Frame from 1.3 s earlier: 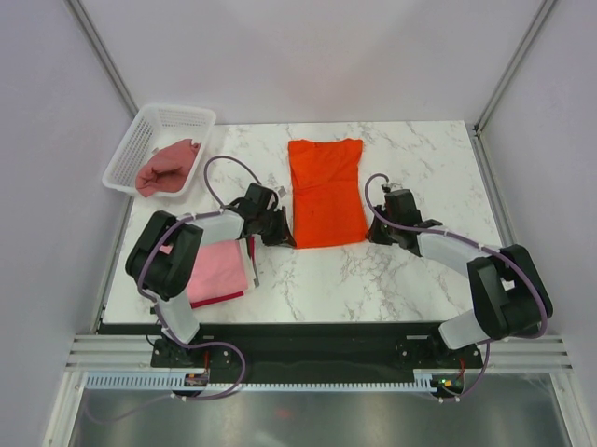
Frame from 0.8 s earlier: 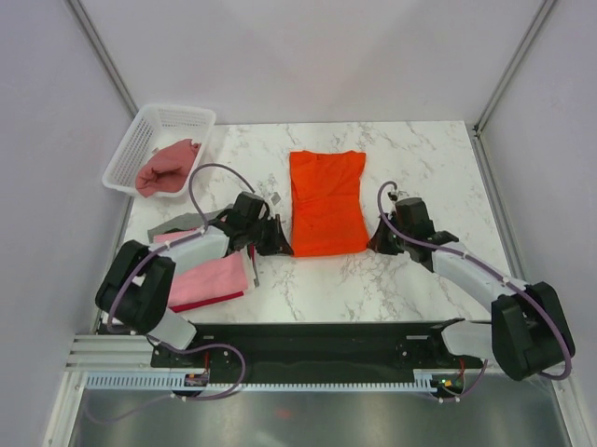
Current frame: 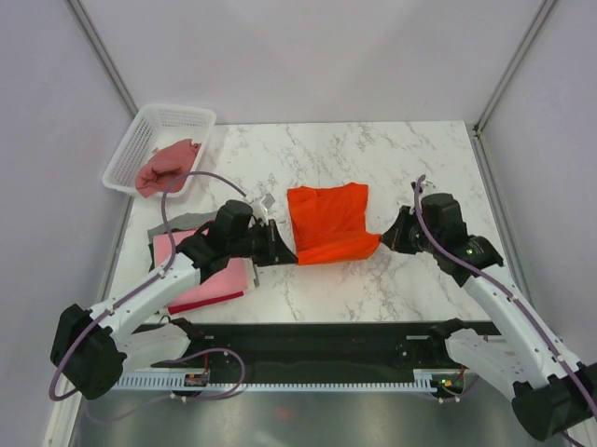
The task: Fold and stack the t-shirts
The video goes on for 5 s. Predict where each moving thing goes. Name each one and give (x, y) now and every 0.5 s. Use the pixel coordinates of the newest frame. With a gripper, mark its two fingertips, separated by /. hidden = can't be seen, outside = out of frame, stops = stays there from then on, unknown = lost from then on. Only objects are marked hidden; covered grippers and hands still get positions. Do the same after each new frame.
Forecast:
orange t-shirt: (330, 224) (331, 218) (329, 211) (328, 208) (328, 208) (327, 208) (322, 207) (294, 213) (222, 258) (201, 275) (199, 270)
robot's left gripper: (296, 259)/(296, 259) (293, 216)/(293, 216) (294, 186)/(294, 186) (282, 190)/(301, 177) (286, 203)/(305, 192) (293, 199)/(303, 193) (298, 195)/(298, 195) (268, 196)/(268, 196) (179, 245)/(179, 245) (159, 265)/(159, 265) (159, 258)/(159, 258)
robot's right gripper: (381, 238)/(381, 238) (373, 196)/(373, 196) (363, 168)/(364, 168) (355, 172)/(373, 179) (352, 184)/(370, 191) (352, 182)/(358, 185) (349, 189)/(349, 189) (328, 183)/(328, 183) (250, 241)/(250, 241) (226, 256)/(226, 256) (218, 238)/(218, 238)

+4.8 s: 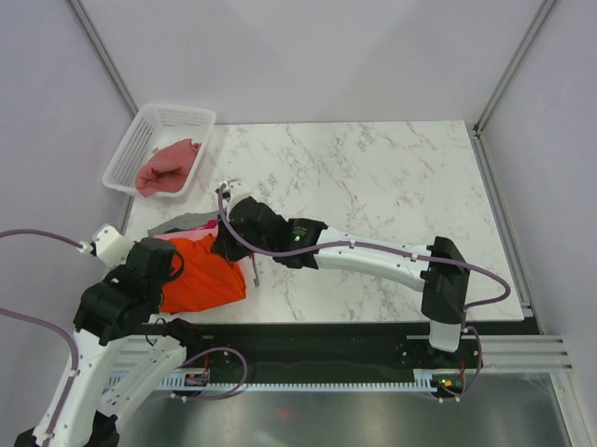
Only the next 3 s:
orange t-shirt: (198, 274) (199, 266) (196, 263) (194, 261) stops
robot's left gripper: (155, 264)/(155, 264) (151, 248)/(151, 248) (146, 254)/(169, 231) (164, 216)/(190, 195) (250, 217)/(278, 209) (268, 246)/(295, 245) (268, 237)/(294, 243)
robot's right gripper: (215, 248)/(215, 248) (221, 231)/(221, 231) (212, 229)/(232, 223) (291, 179)/(316, 176) (371, 223)/(398, 229) (376, 235)/(404, 240) (380, 232)/(407, 238)

